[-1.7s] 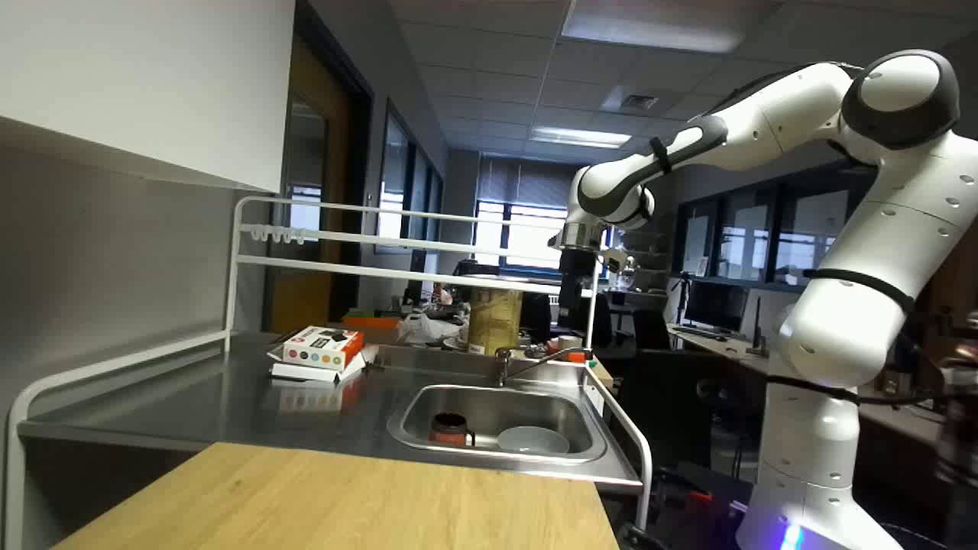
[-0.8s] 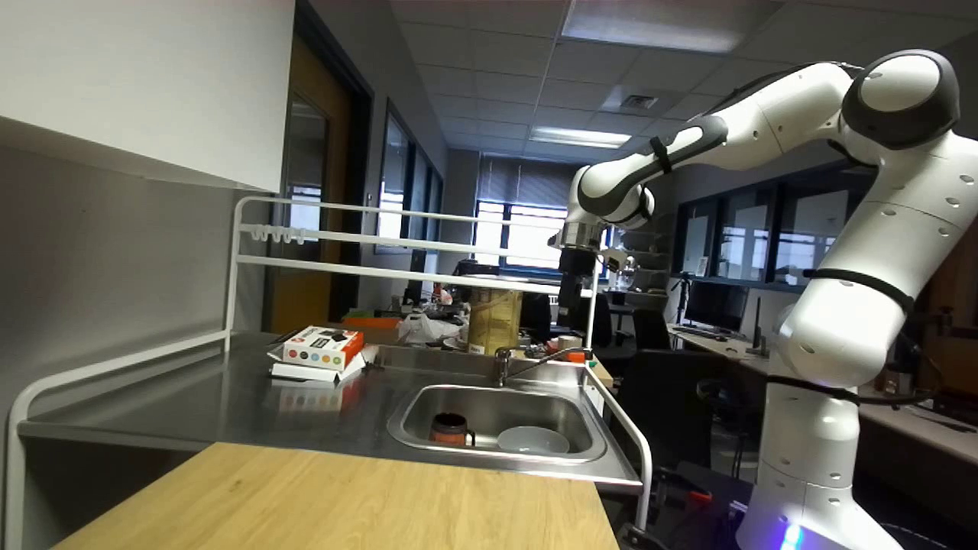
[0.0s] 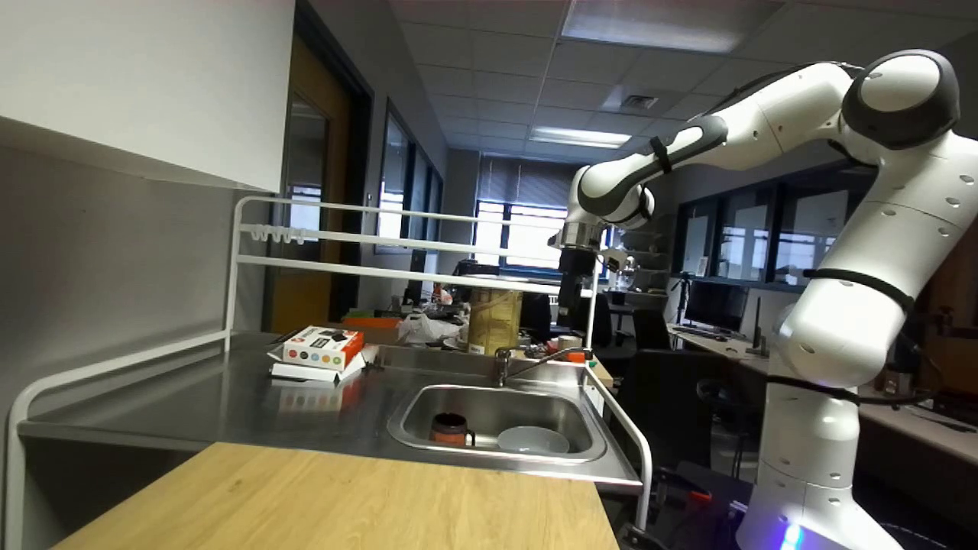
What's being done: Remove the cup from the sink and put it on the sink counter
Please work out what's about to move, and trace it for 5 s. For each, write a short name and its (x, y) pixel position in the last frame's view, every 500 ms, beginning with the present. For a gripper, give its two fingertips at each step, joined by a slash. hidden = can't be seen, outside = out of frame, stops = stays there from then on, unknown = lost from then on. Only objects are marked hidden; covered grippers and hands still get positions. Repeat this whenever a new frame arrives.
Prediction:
gripper: (567, 326)/(562, 326) (567, 327)/(562, 327) (556, 328)/(546, 329) (531, 339)/(511, 342) (505, 349)/(480, 352) (488, 362)/(461, 363) (484, 386)/(457, 390) (475, 403)/(448, 408) (476, 415)/(450, 420) (476, 424)/(455, 428) (466, 428)/(461, 429)

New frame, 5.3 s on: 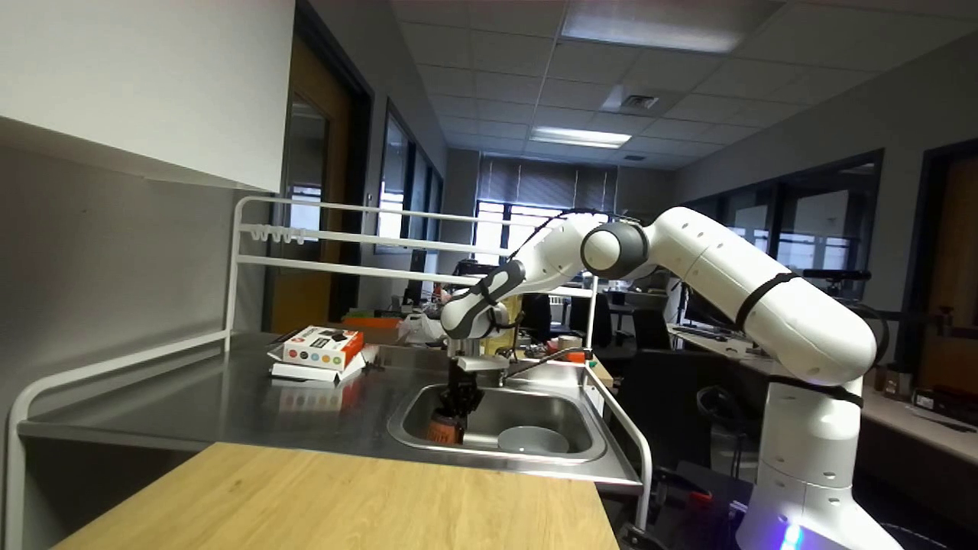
orange and black mug: (445, 429) (448, 426) (456, 419) (468, 403) (443, 378) (417, 365) (399, 381) (391, 393) stops
gripper: (463, 427)/(460, 427) (465, 427)/(461, 428) (476, 416)/(472, 416) (487, 397)/(484, 397) (463, 369)/(459, 369) (440, 354)/(436, 355) (420, 366)/(416, 366) (410, 376)/(407, 377) (413, 376)/(409, 377) (413, 374)/(405, 379) (418, 366)/(393, 380)

